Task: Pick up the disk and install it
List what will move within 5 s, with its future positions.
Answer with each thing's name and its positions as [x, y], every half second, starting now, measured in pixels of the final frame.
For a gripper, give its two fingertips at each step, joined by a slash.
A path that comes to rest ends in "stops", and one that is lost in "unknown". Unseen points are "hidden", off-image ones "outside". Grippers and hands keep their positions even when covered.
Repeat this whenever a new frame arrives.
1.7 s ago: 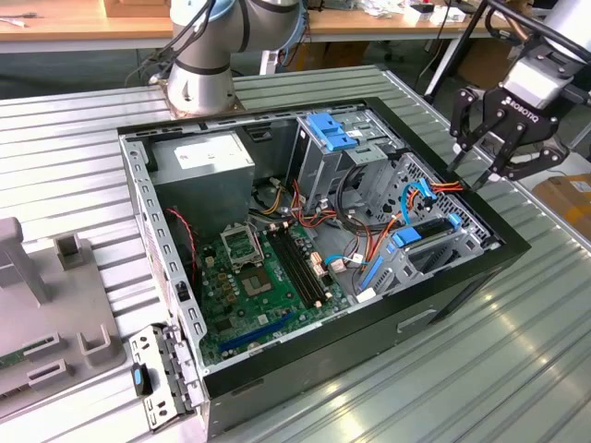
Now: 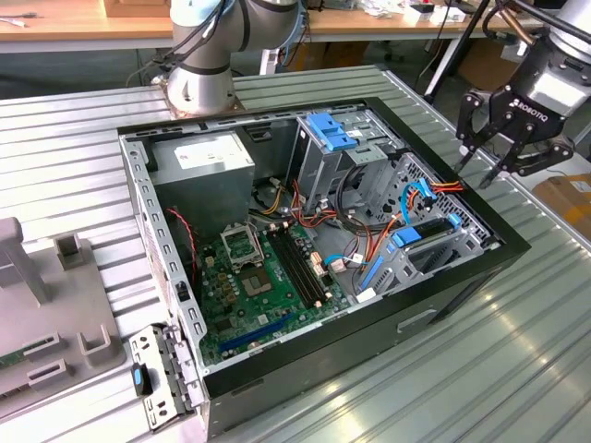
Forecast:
gripper: [463, 166]/[485, 180] [461, 171]/[484, 184] [460, 176]/[484, 187] [460, 177]/[483, 188] [459, 181]/[482, 191] [457, 182]/[481, 191] [458, 182]/[481, 191] [458, 183]/[481, 192] [458, 183]/[481, 192] [462, 186]/[476, 191] [462, 186]/[476, 191]

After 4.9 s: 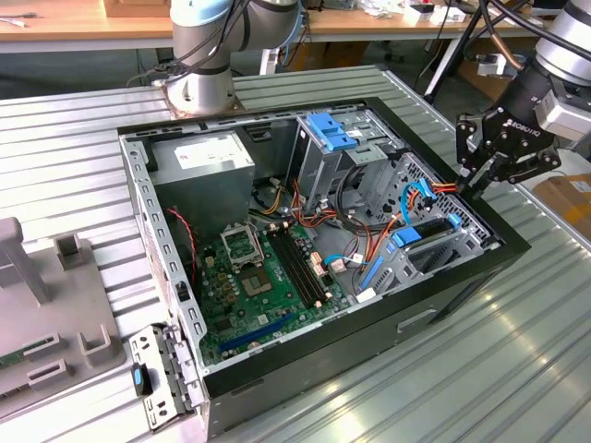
black SATA power connector: [464, 188] [464, 188] [465, 187] [465, 187] [465, 186] [460, 188] [454, 190] [447, 193] stops
gripper: [462, 186]/[476, 191] [466, 187]/[472, 189] [466, 187]/[471, 189] [467, 185]/[472, 187] [467, 185]/[472, 187] [464, 188]/[469, 189] [457, 191]/[462, 193] [447, 195]/[452, 197] stops

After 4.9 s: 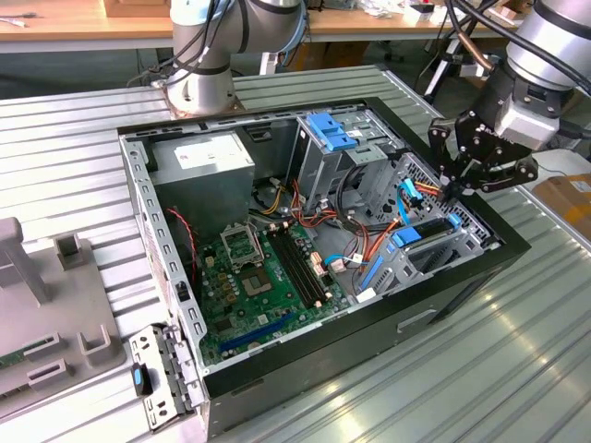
black SATA power connector: [443, 194] [443, 194] [443, 195] [441, 197] [440, 198] [439, 199] [437, 199] stops
gripper: [445, 196]/[450, 198] [445, 196]/[450, 198] [444, 197]/[449, 200] [440, 200]/[445, 202] [440, 201]/[444, 204] [440, 202]/[444, 205] [439, 202]/[443, 205] [437, 201]/[441, 204] [438, 201]/[441, 205] [438, 204]/[442, 208] [437, 207]/[441, 211]

